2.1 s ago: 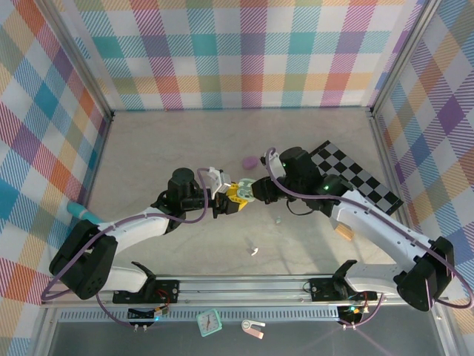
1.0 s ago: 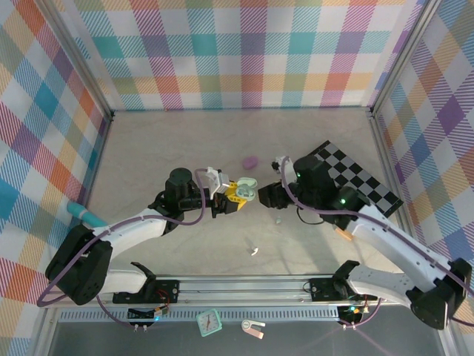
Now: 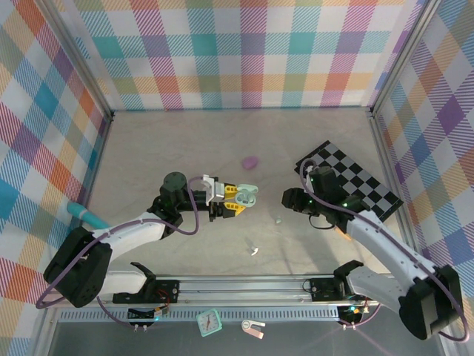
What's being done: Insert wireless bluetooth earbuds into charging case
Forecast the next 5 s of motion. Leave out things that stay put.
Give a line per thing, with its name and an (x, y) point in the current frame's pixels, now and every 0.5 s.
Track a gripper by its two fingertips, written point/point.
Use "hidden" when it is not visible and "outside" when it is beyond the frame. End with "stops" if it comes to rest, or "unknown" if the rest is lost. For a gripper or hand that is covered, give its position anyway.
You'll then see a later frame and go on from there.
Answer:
mint green charging case: (247, 195) (246, 197) (246, 196) (247, 196) (247, 196) (248, 195) (234, 183) (225, 174) (220, 169) (217, 166) (216, 164)
mint green earbud: (278, 220) (278, 220) (278, 220) (278, 220) (278, 220) (279, 224) (279, 225) (278, 227) (276, 229) (275, 230) hidden
robot's left gripper: (245, 194)/(245, 204) (244, 195)/(244, 206) (245, 195)/(245, 205) (245, 195)/(245, 206) (245, 195)/(244, 205) (246, 195)/(245, 205) (236, 182)/(237, 192) (220, 171)/(224, 180) (216, 167)/(221, 175) stops
robot's right gripper: (283, 195)/(292, 197) (278, 213)/(286, 216) (275, 215)/(282, 219) (274, 211)/(283, 213) (269, 206)/(277, 209) (273, 216)/(281, 218) (272, 211)/(281, 211) (272, 217)/(279, 214) (272, 221)/(279, 218) (272, 222)/(278, 220) (272, 217)/(276, 216)

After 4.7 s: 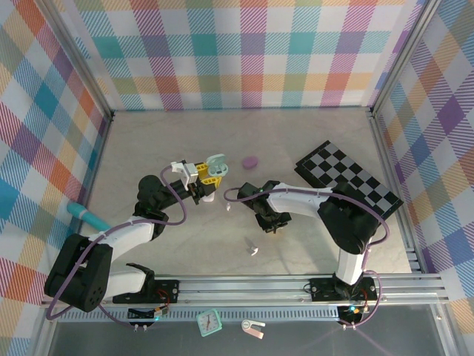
mint green charging case: (217, 165) (216, 163) (225, 168) (244, 172) (248, 171) (247, 171) (247, 171) (246, 171) (246, 171) (245, 173) (244, 179)
mint green earbud: (275, 231) hidden hidden hidden hidden hidden hidden hidden hidden (244, 175) hidden
robot's left gripper: (216, 167)/(220, 175) (214, 165)/(219, 172) (224, 170)/(229, 178) (244, 176)/(248, 184) (247, 172)/(252, 180) (248, 173)/(252, 181) (247, 173)/(252, 181) (246, 173)/(251, 181) (246, 174)/(251, 182) (244, 174)/(248, 183) (242, 176)/(246, 185)
robot's right gripper: (273, 222)/(277, 220) (270, 209)/(274, 208) (261, 176)/(265, 176) (244, 164)/(247, 164) (240, 165)/(243, 165) (241, 167)/(243, 167) (242, 169)/(244, 169) (242, 169)/(247, 169) (243, 169)/(250, 168) (252, 163)/(265, 160) (245, 156)/(262, 155)

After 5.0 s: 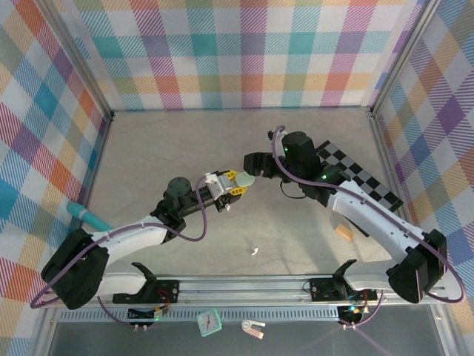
mint green charging case: (244, 179) (242, 174) (242, 174) (243, 176) (249, 176) (255, 177) stops
robot's left gripper: (242, 176)/(246, 185) (241, 172)/(246, 180) (241, 171)/(246, 179) (237, 165)/(249, 183) (225, 172)/(242, 195) (217, 175)/(237, 195) (204, 164)/(229, 176) (192, 175)/(218, 179) (197, 186)/(217, 189) (202, 191)/(216, 193) (205, 191)/(215, 192)
robot's right gripper: (245, 157)/(261, 155) (247, 167)/(258, 171) (242, 164)/(244, 169) (245, 168)/(247, 170) (254, 164)/(259, 166) (253, 171)/(258, 173) (255, 164)/(268, 167) (261, 173)/(279, 173) (264, 179)/(283, 179) stops

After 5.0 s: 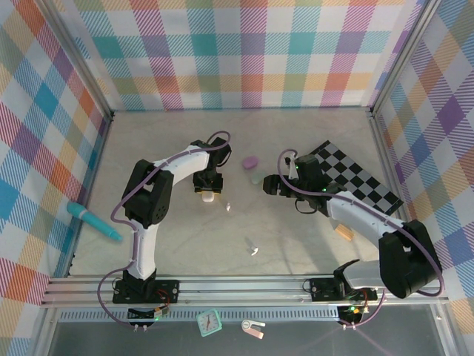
white charging case: (208, 194) (211, 187) (223, 180) (230, 174) (236, 171) (241, 169) (251, 172) (248, 180) (247, 185) (247, 189) (247, 195)
robot's left gripper: (205, 191)/(215, 192) (208, 180)/(217, 178) (222, 179)/(229, 173) (228, 172)/(234, 165) (228, 173)/(235, 165) (210, 155)/(230, 147) (228, 165)/(241, 186) (242, 182)/(243, 195) (247, 188)/(247, 198) (249, 191)/(249, 196) (250, 198)/(250, 203)
robot's right gripper: (266, 179)/(285, 180) (261, 179)/(280, 178) (241, 184)/(257, 176) (233, 175)/(242, 171) (231, 171)/(235, 170) (245, 168)/(248, 167) (257, 170)/(259, 167) (255, 180)/(256, 176) (254, 184)/(255, 181) (254, 187)/(254, 184) (253, 176)/(258, 165)

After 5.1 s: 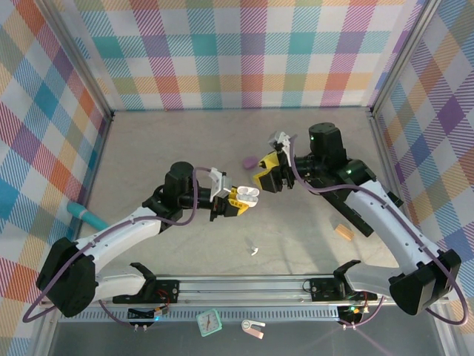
white charging case: (247, 196) (236, 188) (226, 182) (225, 181) (224, 181) (224, 182) (224, 182) (225, 182) (226, 186) (229, 189) (235, 191)
robot's left gripper: (249, 200)/(249, 205) (237, 193)/(238, 198) (229, 183)/(231, 188) (228, 183)/(230, 188) (227, 183)/(229, 188) (227, 184)/(229, 189) (227, 184)/(229, 189) (227, 184)/(229, 189) (228, 188)/(230, 193) (232, 193)/(234, 198) (238, 195)/(240, 199)
robot's right gripper: (253, 175)/(259, 161) (268, 175)/(281, 171) (264, 218)/(273, 220) (253, 237)/(262, 239) (247, 242)/(255, 243) (247, 245)/(254, 246) (247, 246)/(253, 247) (250, 245)/(254, 246) (260, 218)/(264, 216) (261, 193)/(264, 190) (252, 183)/(254, 179)

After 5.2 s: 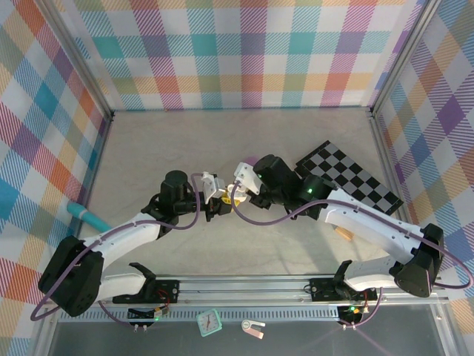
white charging case: (237, 192) (238, 193) (234, 191) (230, 188) (226, 185) (227, 184) (227, 184) (222, 183) (211, 182) (204, 179) (205, 180)
robot's left gripper: (239, 196)/(240, 201) (240, 196)/(241, 201) (241, 195)/(242, 200) (236, 192)/(237, 197) (228, 186)/(230, 190) (229, 186)/(231, 190) (229, 186)/(231, 191) (230, 187)/(232, 191) (208, 183)/(211, 186) stops
robot's right gripper: (248, 183)/(250, 179) (245, 184)/(247, 180) (246, 187)/(248, 183) (253, 185)/(256, 181) (281, 185)/(296, 184) (283, 198)/(295, 202) (276, 200)/(287, 203) (280, 211)/(291, 214) (277, 207)/(290, 202) (279, 214)/(289, 206) (281, 214)/(289, 208)

